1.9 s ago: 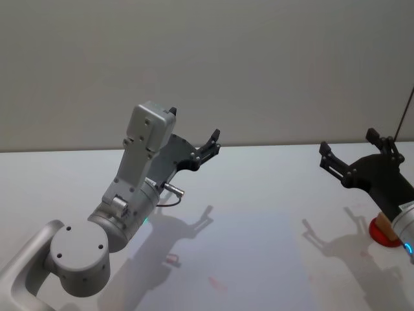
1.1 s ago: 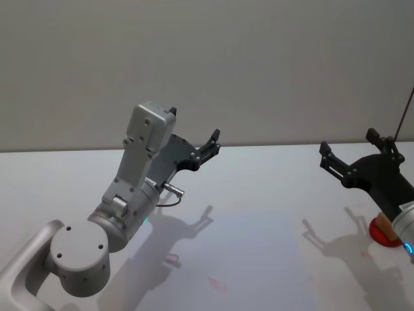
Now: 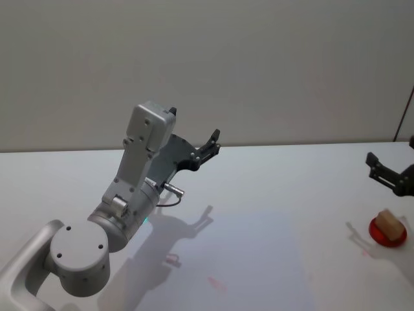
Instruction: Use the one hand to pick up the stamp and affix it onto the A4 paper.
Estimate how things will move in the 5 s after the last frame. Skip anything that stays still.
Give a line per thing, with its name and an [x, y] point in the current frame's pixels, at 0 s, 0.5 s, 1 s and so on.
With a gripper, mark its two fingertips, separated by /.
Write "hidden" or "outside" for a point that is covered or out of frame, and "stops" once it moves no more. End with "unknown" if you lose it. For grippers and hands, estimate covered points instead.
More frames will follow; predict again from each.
robot's right gripper: [370, 160]/[412, 143] [387, 172]/outside [386, 186]/outside [389, 202]/outside [392, 212]/outside [385, 220]/outside [380, 224]/outside [376, 226]/[413, 211] [373, 228]/[409, 214] [370, 230]/[406, 215] [375, 227]/[398, 218]

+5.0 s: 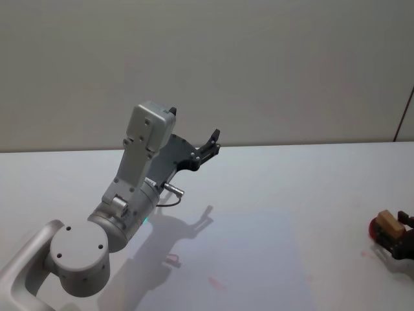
wooden block stamp: [391, 225] [391, 225] [391, 218] [384, 199] [374, 190] [365, 182] [350, 177] [318, 190] [286, 214] [268, 228] [262, 241]
robot's right gripper: [375, 227]/[398, 218] [385, 225]/[393, 221] [385, 219]/[393, 215] [377, 200]/[386, 197] [373, 188]/[382, 185] [363, 182]/[371, 178] [344, 179]/[352, 174] [312, 193]/[320, 187] [280, 217]/[287, 210] [262, 231]/[268, 224] [255, 245]/[261, 238]

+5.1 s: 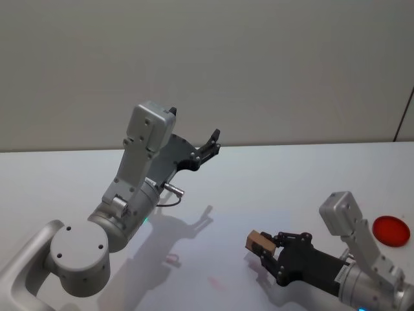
wooden block stamp: [261, 244] [262, 252] [265, 255] [269, 258] [272, 260] [274, 262] [274, 263] [275, 263] [273, 257] [269, 229] [286, 207]
robot's right gripper: [255, 248]/[261, 241] [256, 255]/[262, 248] [259, 258]/[265, 251] [263, 261]/[269, 254] [266, 263]/[272, 256] [269, 266]/[274, 259] [269, 267]/[274, 259] [269, 268]/[275, 260] [269, 262]/[274, 255] [259, 231]/[265, 224] [276, 209]/[283, 203]

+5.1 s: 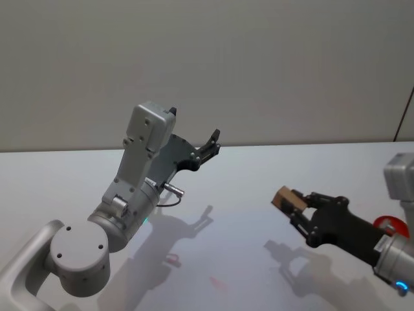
wooden block stamp: [289, 202] [337, 193] [374, 201] [400, 206] [407, 209] [401, 213] [397, 220] [398, 223] stops
robot's right gripper: [285, 205]/[292, 198] [330, 195]/[338, 190] [369, 203]/[377, 198] [396, 207]/[404, 203] [403, 211]/[411, 207] [394, 215]/[402, 210] [391, 222]/[399, 217] [391, 224]/[399, 220] [391, 225]/[400, 220] [381, 224]/[406, 210] [372, 206]/[409, 187]

